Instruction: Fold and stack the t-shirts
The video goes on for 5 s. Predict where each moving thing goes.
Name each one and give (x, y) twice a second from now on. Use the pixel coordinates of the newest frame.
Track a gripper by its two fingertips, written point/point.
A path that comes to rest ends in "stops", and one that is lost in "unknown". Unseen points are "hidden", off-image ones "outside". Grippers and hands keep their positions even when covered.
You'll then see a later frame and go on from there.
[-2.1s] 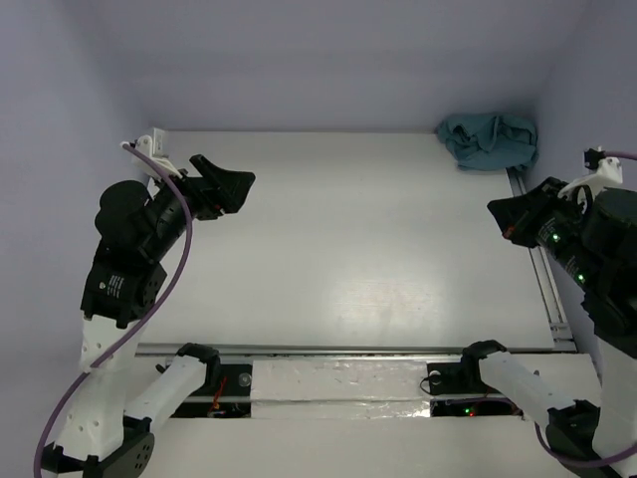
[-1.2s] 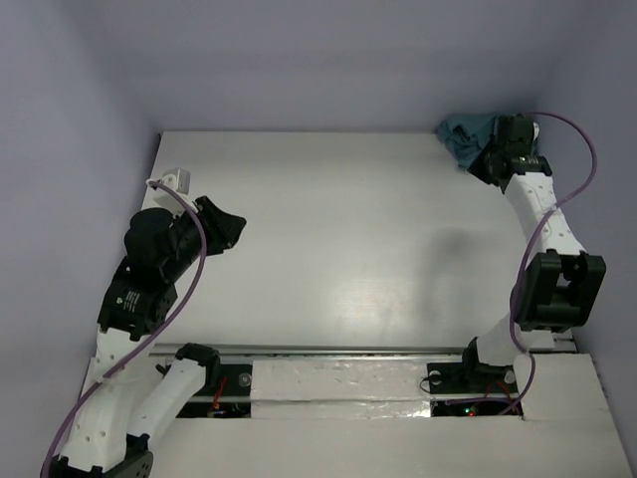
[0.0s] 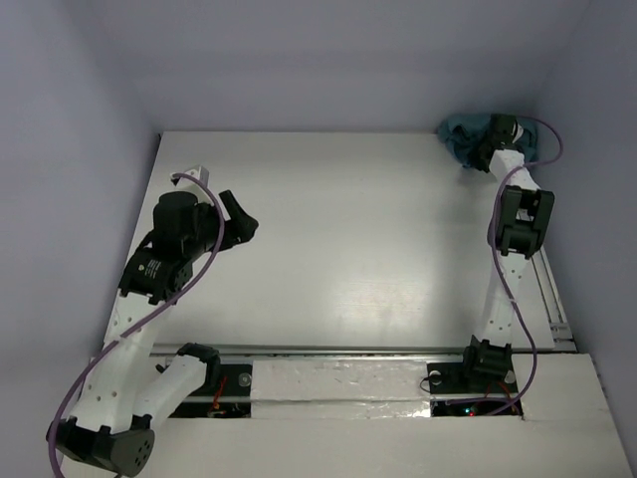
teal t-shirt: (488, 141) (422, 95) (333, 234) (356, 274) (358, 279) (340, 226) (346, 221) (341, 219) (314, 211) (320, 209) (320, 209)
robot's left gripper: (231, 229)/(256, 222) (238, 214)/(261, 205) (215, 212)/(239, 199) (267, 275)/(294, 270) (307, 257)/(310, 257) (278, 158)/(299, 152) (266, 262)/(291, 255) (290, 254)/(292, 253) (233, 228)/(236, 227) (204, 229)/(232, 215) (222, 275)/(232, 265)
robot's right gripper: (470, 161)/(470, 161) outside (434, 87)/(434, 87) (430, 181)/(430, 181) (439, 194)/(439, 194) (445, 229)/(445, 229) (458, 204)/(458, 204) (419, 235)/(432, 242) (408, 218)/(408, 218) (451, 185)/(471, 206) (436, 234)/(444, 240)

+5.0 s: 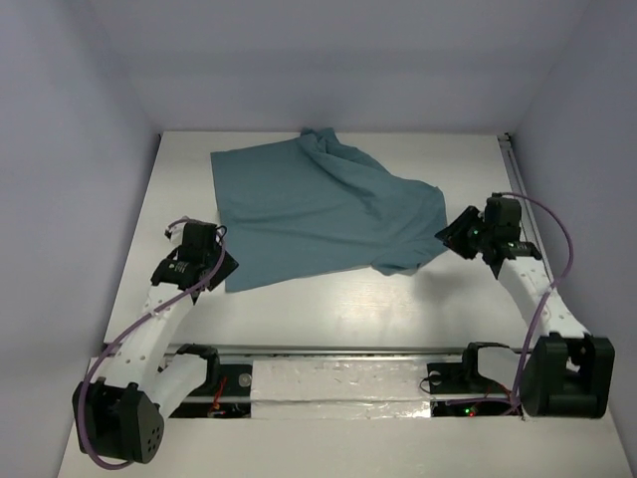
teal t-shirt: (320, 209) (320, 209) (320, 209) (321, 209) (327, 219) (326, 219) (328, 196) (335, 210) (336, 229) stops
robot's left gripper: (222, 275)/(232, 266) (220, 295)/(234, 278) (230, 298)/(239, 286) (221, 290)/(223, 287) (226, 288)/(237, 277) (240, 277)/(243, 275) (215, 236)/(227, 228) (202, 235)/(217, 225) (227, 284)/(248, 273) (226, 280)/(243, 268) (231, 263)/(244, 252)
robot's right gripper: (436, 234)/(444, 240) (434, 247)/(446, 261) (433, 241)/(443, 255) (444, 237)/(444, 237) (452, 224)/(452, 224) (444, 230)/(444, 230) (440, 200)/(440, 200) (426, 210)/(426, 210) (419, 274)/(419, 274) (419, 268)/(419, 268) (419, 274)/(419, 274)

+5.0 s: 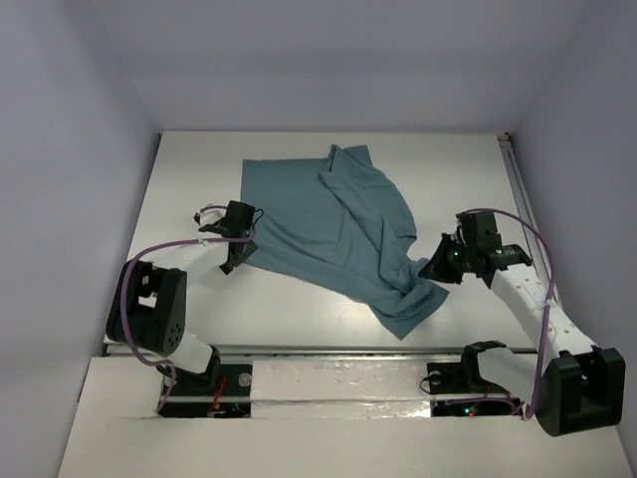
teal t-shirt: (336, 233) (336, 233) (336, 233) (325, 227) (320, 227) (320, 224) (318, 206) stops
robot's left gripper: (230, 264)/(244, 252) (228, 261)/(239, 251) (234, 251)/(236, 249) (200, 214)/(203, 212) (190, 223)/(192, 221) (195, 225)/(197, 223) (185, 199)/(187, 197) (196, 214)/(198, 212) (211, 219)/(213, 217) stops
robot's right gripper: (419, 274)/(419, 274) (418, 273)/(418, 273) (419, 272)/(419, 272) (408, 278)/(408, 278) (398, 259)/(425, 269) (395, 229)/(395, 229) (409, 175)/(429, 189) (408, 302)/(419, 308) (401, 315)/(414, 319) (395, 302)/(411, 307) (400, 303)/(406, 305)

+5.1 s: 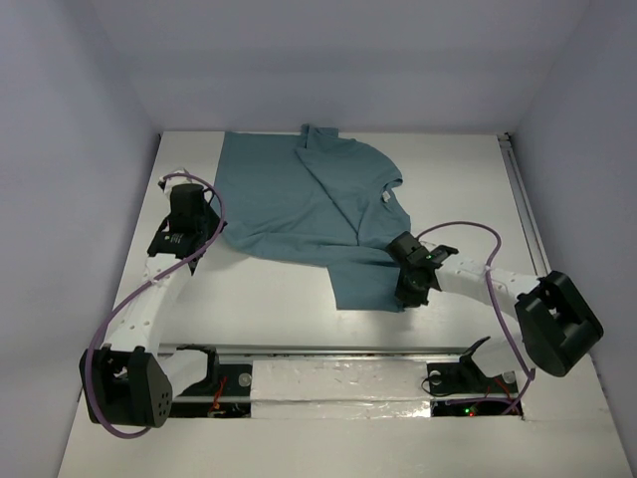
teal t-shirt: (320, 208) (317, 196) (334, 191) (347, 200) (349, 155) (333, 104) (318, 174) (318, 211) (317, 207) (316, 202) (316, 200)
robot's left gripper: (214, 221)/(217, 219) (214, 192)/(217, 190) (54, 66)/(57, 63) (154, 55)/(157, 53) (207, 69)/(210, 67) (119, 7)/(121, 3) (175, 206)/(177, 204) (179, 258)/(181, 256) (182, 238)/(184, 236) (189, 231)/(191, 229) (166, 234)/(189, 209)
robot's right gripper: (401, 303)/(402, 304) (415, 233)/(415, 233) outside outside (487, 48)/(487, 48) outside (457, 244)/(457, 244) (437, 290)/(437, 290) (430, 221)/(430, 221) (414, 177)/(414, 177) (405, 172)/(423, 181)

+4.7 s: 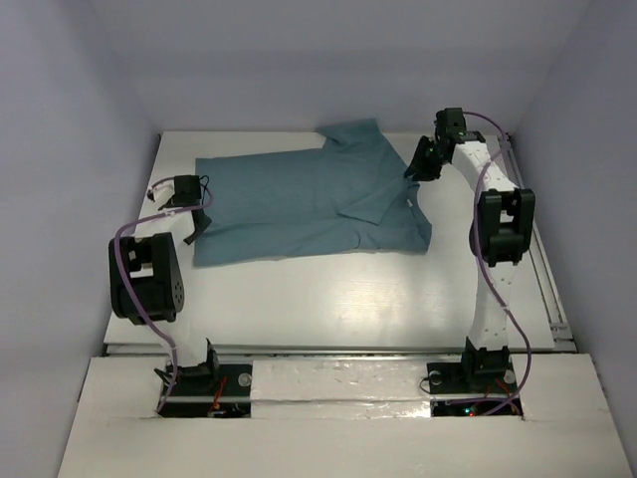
teal t-shirt: (316, 200) (316, 200) (316, 200) (316, 200) (316, 200) (316, 200) (324, 210) (330, 219) stops
robot's left gripper: (190, 236)/(197, 228) (167, 247)/(185, 224) (181, 279)/(196, 256) (185, 267)/(192, 253) (190, 262)/(197, 250) (196, 260)/(198, 258) (195, 263)/(196, 261) (187, 286)/(210, 259) (226, 227)/(229, 225) (232, 253)/(234, 251) (232, 256)/(234, 255)
robot's right gripper: (406, 175)/(412, 178) (424, 205)/(424, 205) (422, 252)/(433, 261) (424, 246)/(428, 249) (428, 245)/(430, 246) (429, 246)/(429, 246) (441, 260)/(441, 260) (439, 274)/(460, 299) (399, 244)/(402, 246) (395, 251)/(400, 254) (394, 258)/(394, 258)

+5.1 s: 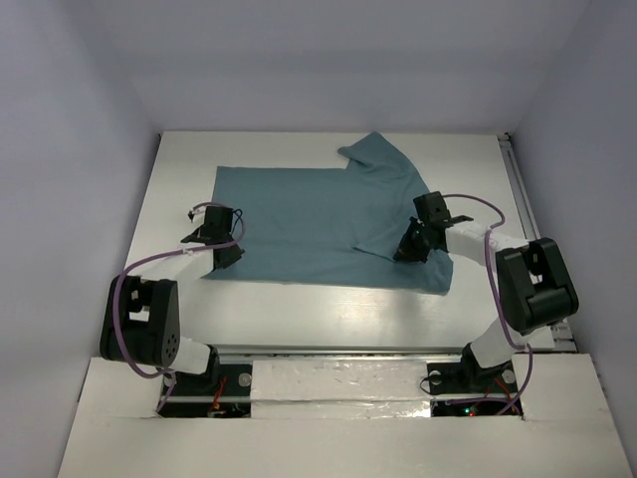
robot's left gripper: (231, 259)/(234, 257) (228, 261)/(231, 259) (238, 254)/(242, 252) (260, 258)/(263, 257) (251, 285)/(255, 282) (231, 176)/(233, 174) (227, 180)/(229, 178) (223, 174)/(225, 172) (223, 175)/(225, 173) (213, 172)/(222, 167) (206, 183)/(220, 176)
robot's right gripper: (394, 257)/(394, 257) (372, 218)/(372, 218) (369, 217)/(369, 217) (361, 275)/(361, 275) (376, 298)/(376, 298) (378, 196)/(378, 196) (394, 127)/(394, 127) (393, 134)/(400, 143) (376, 137)/(382, 144) (380, 144)/(382, 146) (381, 147)/(381, 147)

